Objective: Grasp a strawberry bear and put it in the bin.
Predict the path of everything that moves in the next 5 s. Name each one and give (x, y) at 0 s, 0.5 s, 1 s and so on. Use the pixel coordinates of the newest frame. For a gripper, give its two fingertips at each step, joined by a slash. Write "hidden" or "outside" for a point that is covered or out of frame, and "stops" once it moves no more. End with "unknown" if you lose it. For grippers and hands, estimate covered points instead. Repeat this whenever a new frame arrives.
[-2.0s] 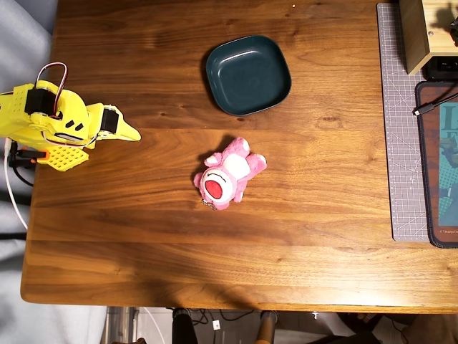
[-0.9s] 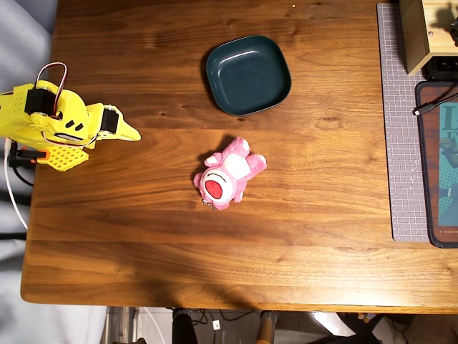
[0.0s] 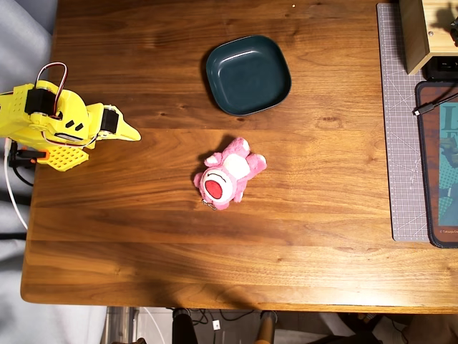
yellow robot gripper: (140, 137)/(137, 138) (140, 137)/(137, 138) (140, 137)/(137, 138) (140, 137)/(137, 138) (140, 137)/(137, 138) (140, 134)/(137, 135) (166, 145)/(164, 147) (201, 165)/(198, 165) (229, 171)/(225, 171) (243, 171)/(228, 167) (253, 173)/(218, 164)

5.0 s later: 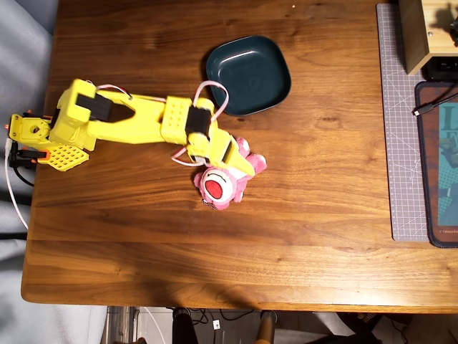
pink plush bear: (228, 173) (231, 176) (231, 176) (224, 173) (221, 159) (233, 99) (231, 44) (240, 56) (234, 39) (245, 42) (248, 77)
yellow robot gripper: (253, 173)/(218, 164) (253, 186)/(218, 171) (248, 181)/(218, 171) (237, 182)/(216, 171) (232, 168)/(215, 158) (242, 107)/(225, 100) (242, 49)/(223, 47) (250, 59)/(232, 57) (245, 41)/(226, 42) (261, 39)/(233, 49) (265, 37)/(234, 50)

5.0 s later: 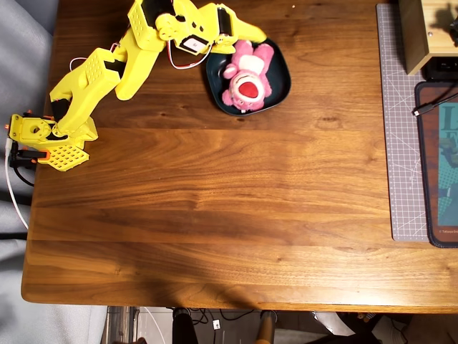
yellow robot gripper: (265, 37)/(234, 50) (168, 44)/(164, 47) (122, 110)/(119, 111) (141, 128)/(139, 130) (141, 133)/(139, 135) stops

